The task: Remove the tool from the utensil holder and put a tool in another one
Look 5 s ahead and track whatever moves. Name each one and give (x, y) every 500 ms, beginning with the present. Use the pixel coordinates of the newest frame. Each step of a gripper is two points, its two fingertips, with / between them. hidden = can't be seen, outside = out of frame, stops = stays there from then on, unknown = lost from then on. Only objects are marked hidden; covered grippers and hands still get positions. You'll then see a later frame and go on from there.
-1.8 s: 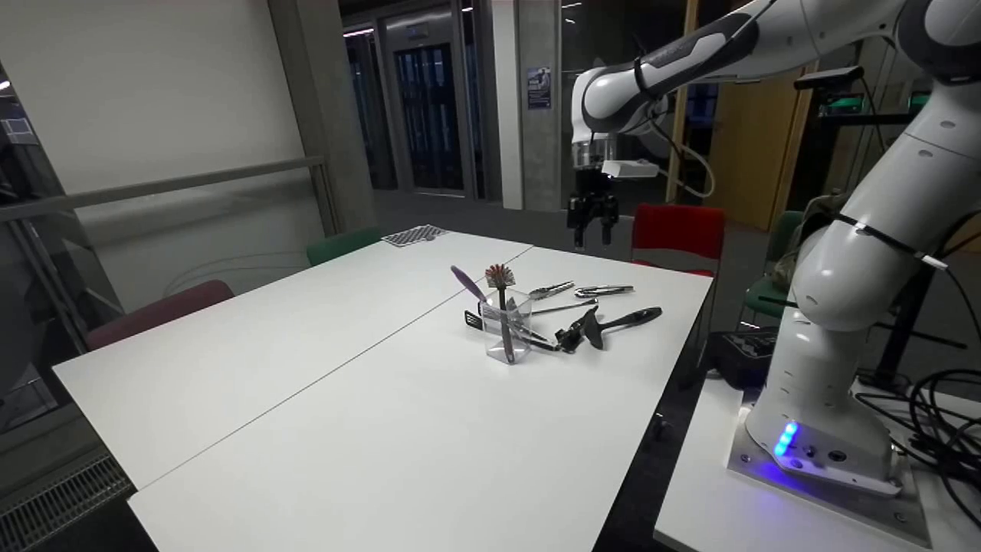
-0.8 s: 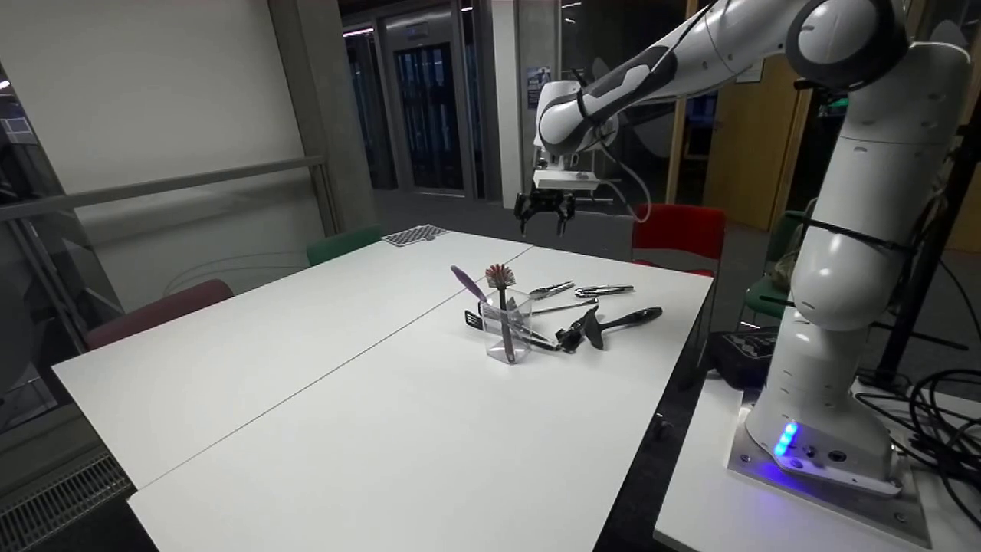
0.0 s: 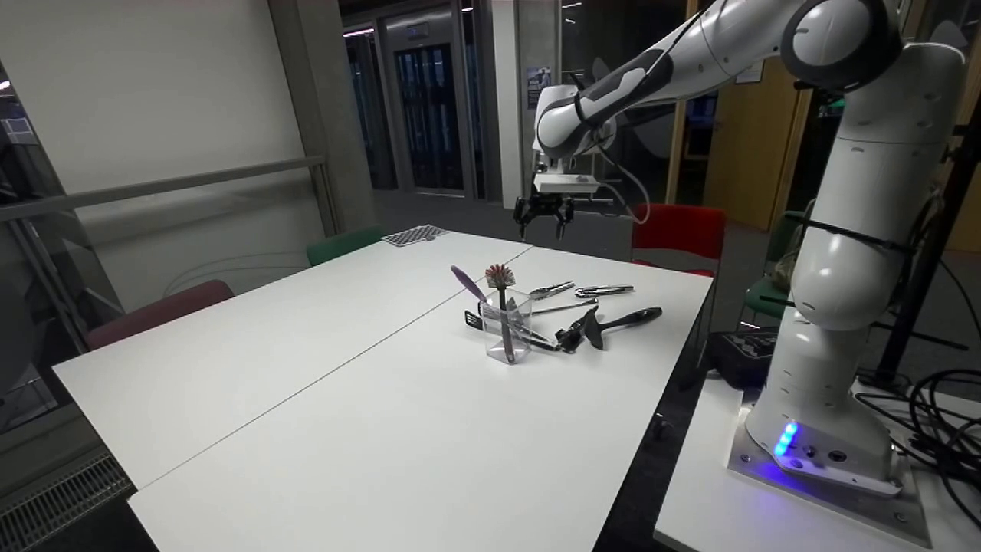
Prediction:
dish brush: (503, 308) (503, 308) (503, 308) (503, 308) (504, 308) (502, 308) (501, 308) (501, 304) (502, 295) (504, 279) (515, 254)
gripper: (557, 238)/(525, 239) (544, 248)/(514, 251) (528, 244)/(499, 247) (518, 253)/(490, 256) (519, 269)/(490, 273) (509, 270)/(492, 272) (501, 268)/(498, 269) (501, 268)/(500, 268) (498, 256)/(497, 256) (504, 239)/(503, 239) (519, 211)/(518, 211)

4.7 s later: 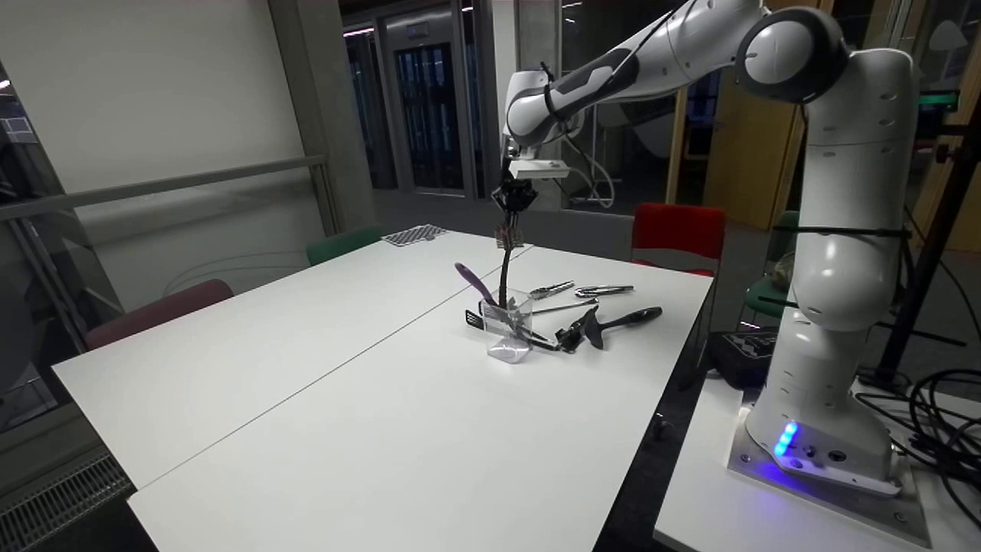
dish brush: (506, 271) (523, 239) (555, 213) (555, 243) (556, 267) (572, 283) (560, 285) (563, 284) (561, 284) (553, 287) (550, 289)
gripper: (511, 226)/(510, 227) (527, 197)/(525, 197) (558, 171)/(557, 172) (559, 200)/(558, 200) (562, 226)/(561, 226) (575, 244)/(574, 244) (566, 247)/(565, 247) (573, 250)/(572, 249) (576, 247)/(575, 247) (567, 250)/(566, 250) (566, 256)/(565, 256)

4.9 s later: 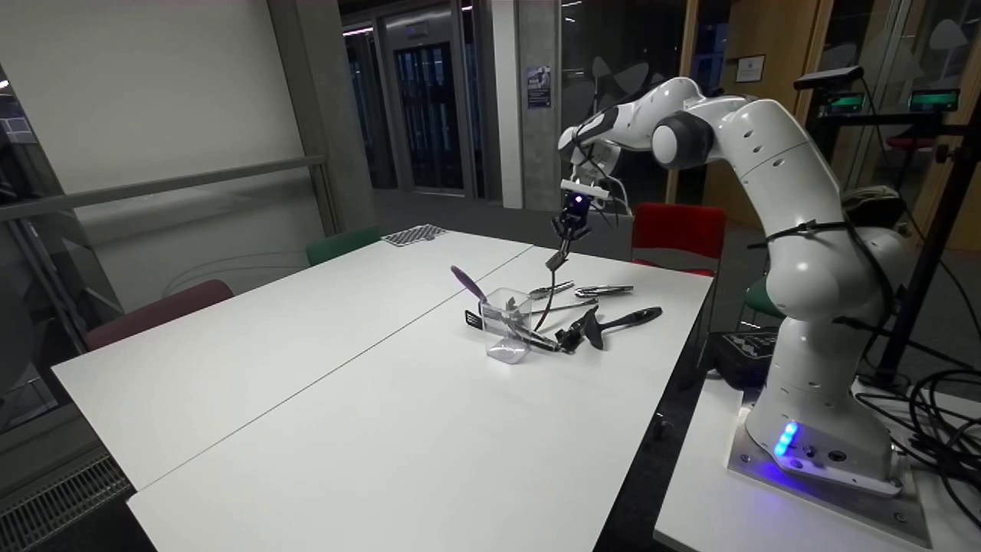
dish brush: (550, 288) (550, 293) (555, 297) (565, 312) (570, 319) stops
gripper: (564, 253)/(563, 253) (571, 265)/(570, 265) (576, 271)/(575, 271) (587, 270)/(585, 271) (585, 266)/(583, 267) (560, 250)/(541, 253) (575, 228)/(544, 237) (597, 215)/(572, 230) (592, 220)/(572, 236) (592, 220)/(572, 236) (575, 221)/(546, 230)

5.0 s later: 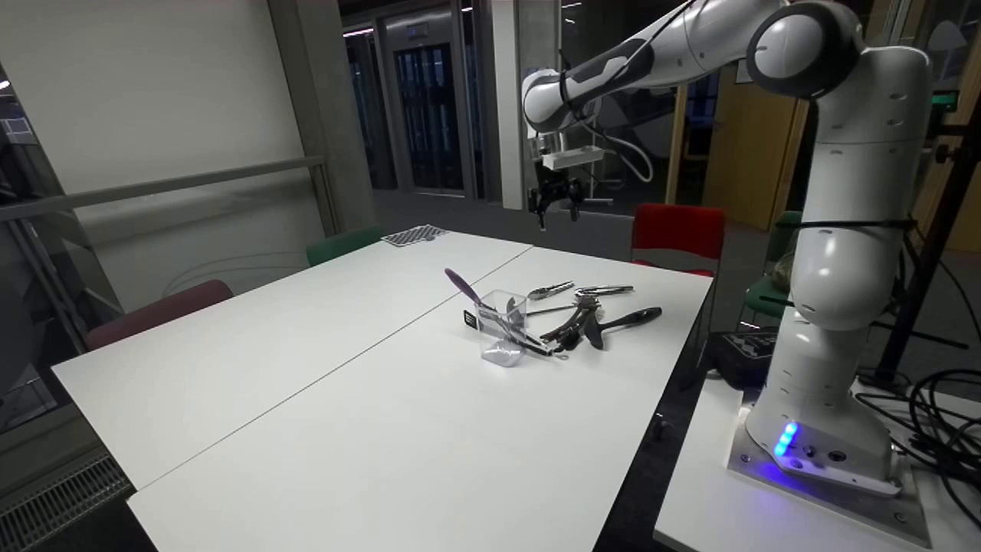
gripper: (575, 221)/(546, 230) (550, 228)/(517, 230) (539, 253)/(505, 253) (538, 253)/(505, 253) (574, 250)/(543, 250) (602, 260)/(571, 259) (586, 283)/(557, 280) (586, 285)/(557, 282) (602, 298)/(574, 295) (613, 300)/(586, 298) (620, 305)/(594, 301)

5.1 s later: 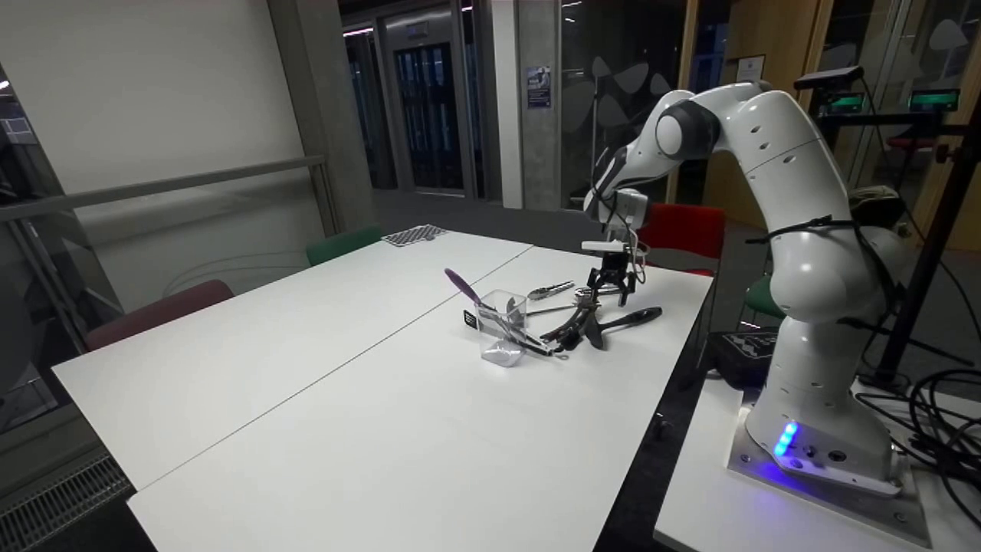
black ladle: (618, 324) (618, 324) (618, 324) (618, 324) (618, 324) (618, 324) (615, 320) (612, 312) (612, 301) (613, 289) (609, 263)
gripper: (621, 306)/(596, 302) (628, 311)/(603, 307) (630, 314)/(605, 310) (626, 317)/(601, 314) (629, 323)/(604, 321) (623, 327)/(609, 326) (615, 324)/(613, 324) (613, 318)/(611, 318) (614, 314)/(612, 314) (611, 301)/(608, 301) (605, 271)/(602, 271)

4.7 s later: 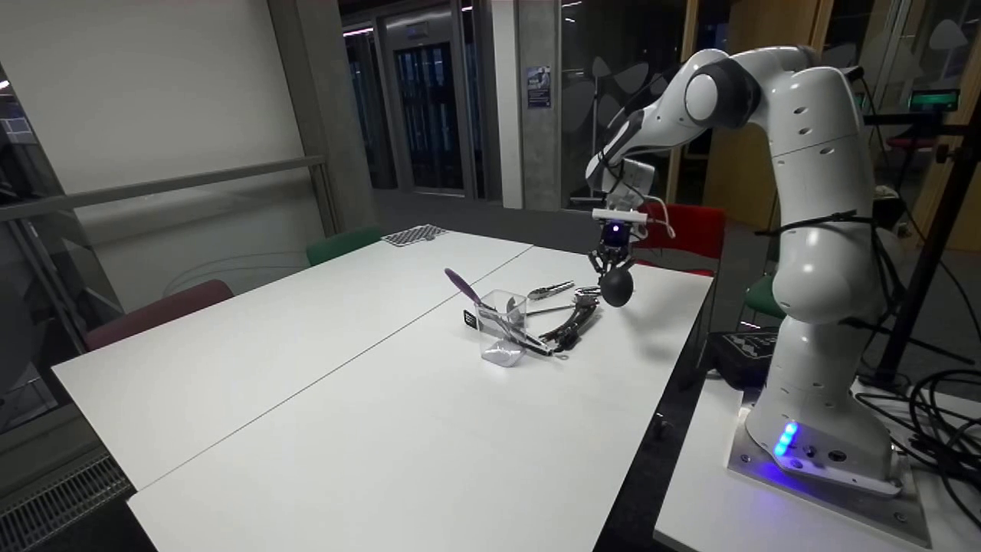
black ladle: (613, 284) (604, 244) (591, 220) (571, 219) (550, 217) (530, 222) (516, 230) (509, 231) (504, 237) (502, 247) (500, 254)
gripper: (608, 289)/(605, 289) (602, 254)/(599, 253) (585, 224)/(582, 223) (565, 210)/(563, 210) (548, 206)/(545, 206) (522, 225)/(519, 226) (512, 231)/(510, 232) (507, 232)/(504, 233) (501, 239)/(498, 240) (498, 248)/(495, 249) (498, 254)/(495, 255)

